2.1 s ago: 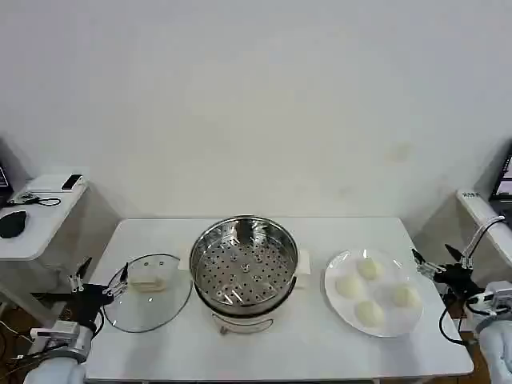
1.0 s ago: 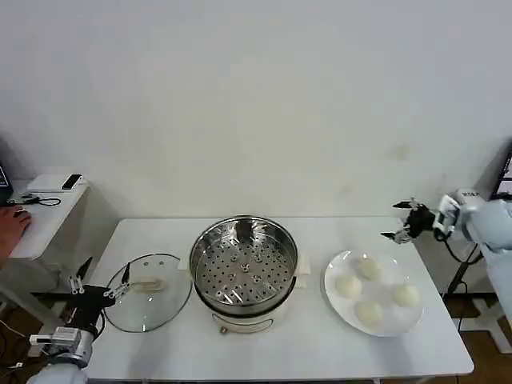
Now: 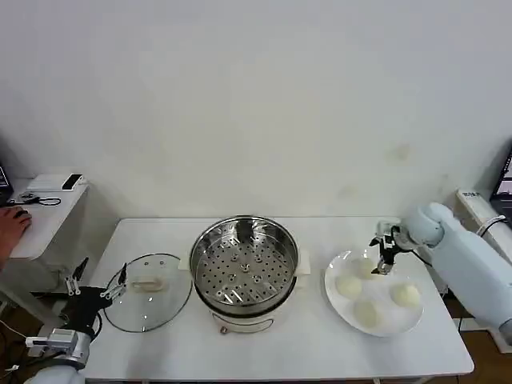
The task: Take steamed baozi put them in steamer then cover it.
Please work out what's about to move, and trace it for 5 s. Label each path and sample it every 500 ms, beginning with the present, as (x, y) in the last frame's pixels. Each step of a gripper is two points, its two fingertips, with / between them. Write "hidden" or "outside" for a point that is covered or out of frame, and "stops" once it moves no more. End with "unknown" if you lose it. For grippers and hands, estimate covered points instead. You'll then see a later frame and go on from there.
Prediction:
white baozi: (370, 269) (370, 269) (370, 269) (370, 268) (371, 259) (353, 232) (319, 215) (280, 212) (255, 215) (250, 225) (245, 234)
robot's left gripper: (91, 257)/(125, 261) (92, 258)/(126, 263) (92, 261)/(126, 265) (92, 262)/(126, 266) (94, 261)/(127, 266) (95, 259)/(128, 264) (92, 260)/(126, 265) (92, 264)/(126, 268) (94, 268)/(128, 273) (96, 271)/(129, 276) (96, 274)/(129, 279)
robot's right gripper: (368, 274)/(367, 251) (368, 280)/(367, 258) (369, 280)/(368, 261) (368, 279)/(368, 262) (370, 272)/(370, 255) (349, 240)/(349, 222) (311, 210)/(308, 191) (274, 216)/(262, 197) (261, 228)/(241, 217) (260, 234)/(240, 227) (255, 245)/(234, 238)

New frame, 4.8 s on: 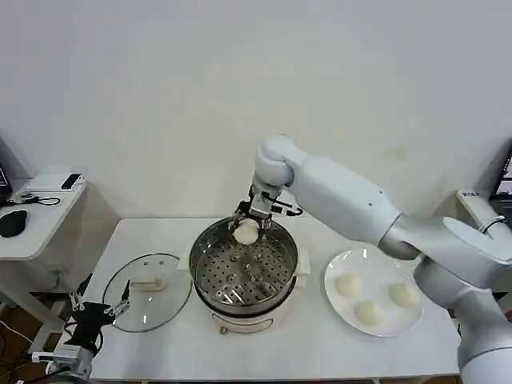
white baozi: (246, 231) (243, 238) (238, 238) stops
robot's left gripper: (96, 272)/(129, 277) (97, 274)/(129, 279) (98, 275)/(130, 280) (98, 277)/(130, 282) (100, 277)/(133, 282) (103, 276)/(136, 282) (103, 278)/(136, 284) (103, 279)/(135, 285) stops
robot's right gripper: (256, 242)/(235, 235) (251, 247)/(232, 241) (248, 248)/(226, 240) (248, 246)/(224, 236) (254, 235)/(231, 219) (294, 227)/(281, 202) (336, 242)/(330, 216) (344, 271)/(339, 247) (346, 292)/(341, 268) (347, 297)/(343, 274) (349, 301)/(344, 278)

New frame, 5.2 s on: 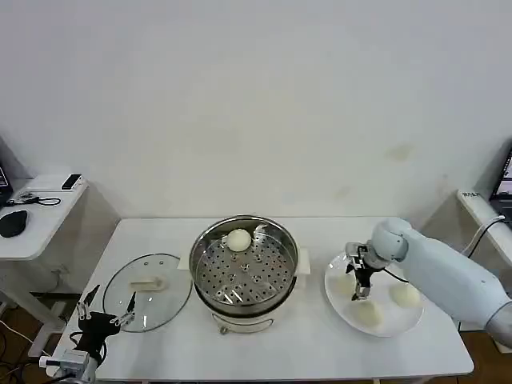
white baozi: (348, 286) (347, 286) (348, 282) (334, 248) (315, 224) (278, 235) (242, 247) (222, 256) (214, 264) stops
robot's left gripper: (103, 283)/(135, 289) (104, 284)/(135, 290) (105, 283)/(136, 289) (104, 276)/(136, 283) (103, 274)/(135, 279) (103, 268)/(136, 273) stops
robot's right gripper: (348, 301)/(344, 278) (347, 299)/(344, 279) (349, 295)/(346, 275) (348, 266)/(344, 247) (309, 229)/(306, 208) (260, 234)/(257, 213) (232, 261)/(228, 241) (218, 274)/(214, 254) (213, 281)/(208, 257) (212, 281)/(207, 256) (234, 263)/(228, 238)

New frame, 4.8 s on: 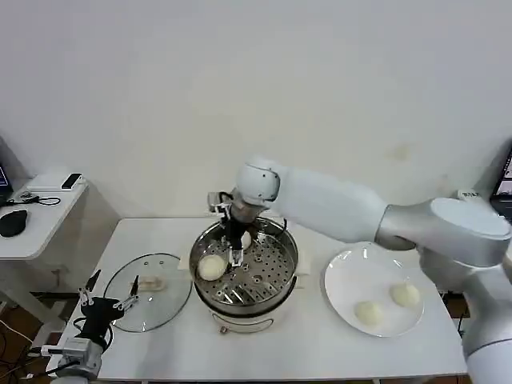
white baozi: (369, 313) (369, 313) (369, 313) (369, 313) (369, 313) (369, 313) (369, 313) (369, 313) (368, 312) (368, 308) (363, 280)
robot's left gripper: (104, 268)/(137, 272) (105, 268)/(138, 274) (108, 270)/(140, 276) (106, 272)/(139, 278) (108, 276)/(140, 282) (109, 277)/(141, 283) (109, 279)/(140, 285) (109, 278)/(141, 284) stops
robot's right gripper: (222, 273)/(215, 248) (267, 247)/(259, 222) (326, 258)/(317, 232) (353, 290)/(344, 265) (361, 306)/(352, 281) (370, 320)/(360, 295) (375, 328)/(365, 303) (372, 330)/(363, 305) (370, 328)/(363, 306) (370, 324)/(364, 306) (366, 297)/(361, 278)

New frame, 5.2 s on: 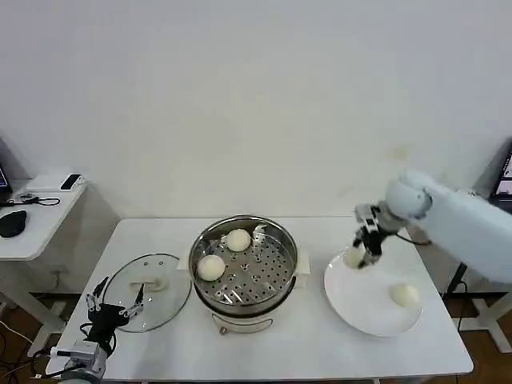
white baozi: (355, 257) (302, 209) (249, 222) (245, 248) (239, 271) (240, 283) (241, 291) stops
robot's left gripper: (112, 275)/(143, 281) (107, 274)/(139, 280) (102, 274)/(135, 279) (97, 270)/(131, 275) (97, 270)/(131, 275) (98, 270)/(131, 275) (99, 271)/(132, 276) (99, 271)/(132, 276) (102, 270)/(135, 275) (111, 267)/(144, 274) (114, 270)/(146, 277)
robot's right gripper: (354, 270)/(349, 252) (300, 223)/(293, 204) (253, 237)/(240, 219) (251, 263)/(233, 251) (246, 283)/(225, 276) (250, 292)/(228, 288) (253, 300)/(229, 298) (255, 299)/(225, 297) (260, 278)/(230, 271) (303, 248)/(283, 225) (354, 258)/(346, 233)

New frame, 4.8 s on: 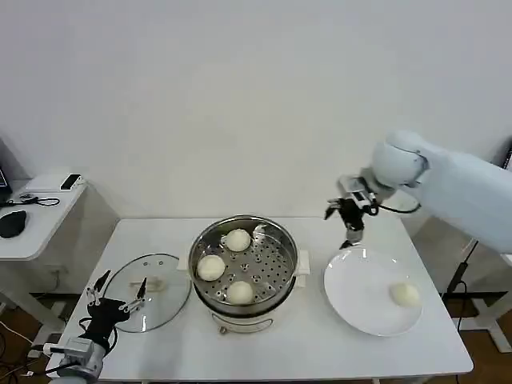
white baozi: (406, 295) (406, 295) (406, 295) (406, 295) (406, 295) (405, 295) (398, 286) (382, 266) (357, 242) (304, 226) (271, 235)
robot's left gripper: (114, 269)/(146, 275) (117, 273)/(148, 279) (117, 275)/(148, 282) (116, 277)/(147, 283) (116, 278)/(147, 284) (116, 279)/(147, 286) (117, 279)/(147, 285) (117, 277)/(148, 283) (114, 272)/(145, 279) (115, 269)/(146, 276) (114, 268)/(146, 274)
robot's right gripper: (335, 251)/(324, 226) (377, 274)/(370, 249) (398, 300)/(392, 275) (405, 309)/(398, 284) (406, 309)/(399, 285) (405, 310)/(399, 286) (403, 307)/(398, 287) (401, 299)/(396, 279) (355, 255)/(352, 235) (299, 231)/(296, 210) (272, 249)/(268, 228)

